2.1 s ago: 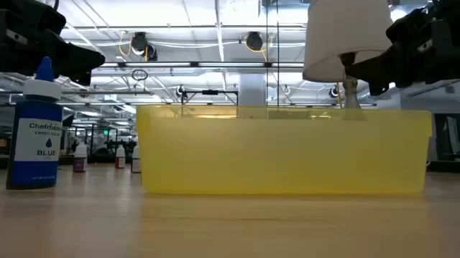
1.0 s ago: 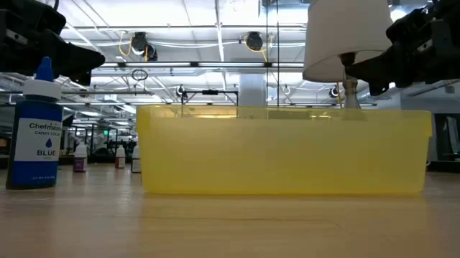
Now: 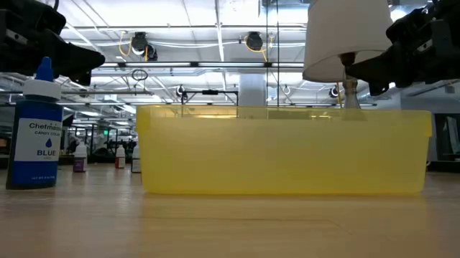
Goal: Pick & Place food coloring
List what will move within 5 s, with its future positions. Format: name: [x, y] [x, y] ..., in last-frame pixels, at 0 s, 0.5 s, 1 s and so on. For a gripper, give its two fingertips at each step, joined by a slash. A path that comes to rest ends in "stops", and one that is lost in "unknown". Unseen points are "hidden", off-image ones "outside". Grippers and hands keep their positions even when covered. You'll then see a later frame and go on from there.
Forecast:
robot's right gripper: [349, 74]/[349, 74] [349, 74]/[349, 74] [349, 74]/[349, 74] [349, 74]/[349, 74] [349, 74]/[349, 74] [346, 57]/[346, 57] [347, 41]/[347, 41] [329, 49]/[329, 49] [337, 95]/[338, 93] [337, 131]/[337, 128] [334, 147]/[335, 144]

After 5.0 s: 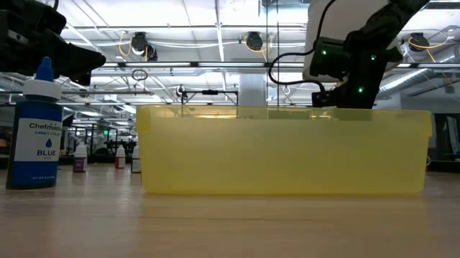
robot's right gripper: [334, 147]/[335, 144] [331, 149]/[331, 147] [333, 157]/[333, 154] [334, 153]/[334, 151] [333, 153]/[334, 151] [333, 152]/[333, 151] [327, 139]/[328, 139] [300, 79]/[299, 81] [299, 121]/[297, 121] [312, 159]/[310, 158] [314, 158]/[309, 156]

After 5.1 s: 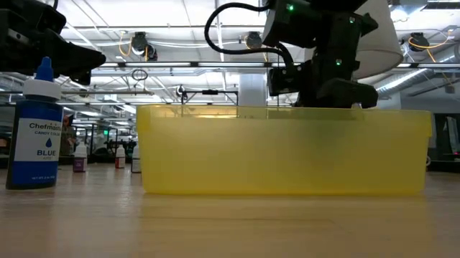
robot's right gripper: [313, 156]/[308, 154] [304, 98]/[302, 98] [322, 115]/[322, 113] [325, 140]/[325, 138] [324, 142]/[323, 141] [326, 142]/[325, 141] [326, 149]/[324, 147] [327, 151]/[324, 149] [328, 153]/[325, 151] stops

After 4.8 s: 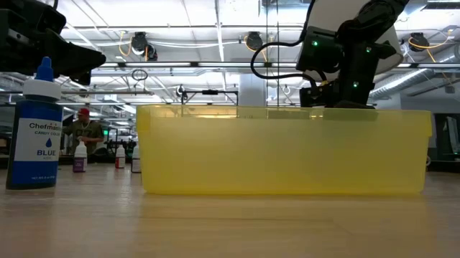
robot's right gripper: [329, 153]/[327, 151] [327, 152]/[326, 151] [323, 144]/[323, 144] [317, 114]/[317, 114] [318, 88]/[317, 89] [317, 89]/[317, 89] [304, 92]/[302, 92] [299, 110]/[296, 111] [297, 138]/[294, 136] [304, 152]/[301, 149] [299, 156]/[296, 153]

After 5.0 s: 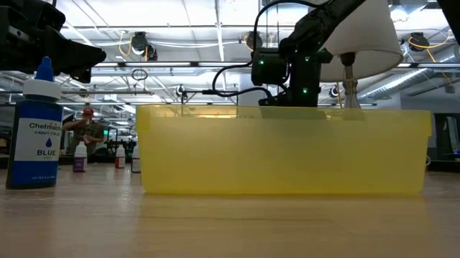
robot's right gripper: [299, 156]/[296, 153] [299, 156]/[296, 153] [298, 155]/[297, 154] [297, 143]/[296, 142] [299, 100]/[298, 100] [323, 100]/[320, 101] [332, 138]/[328, 138] [322, 149]/[318, 149] [327, 159]/[321, 159] [324, 140]/[315, 140] [286, 65]/[284, 66]

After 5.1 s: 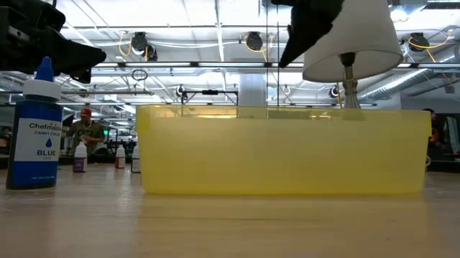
robot's right gripper: [281, 61]/[281, 62] [248, 59]/[251, 60] [274, 103]/[276, 103] [300, 113]/[302, 112] [304, 123]/[307, 121] [301, 124]/[303, 122] [304, 124]/[305, 120] [306, 123]/[308, 120] [306, 123]/[309, 121] [315, 135]/[317, 131] [310, 136]/[312, 132]

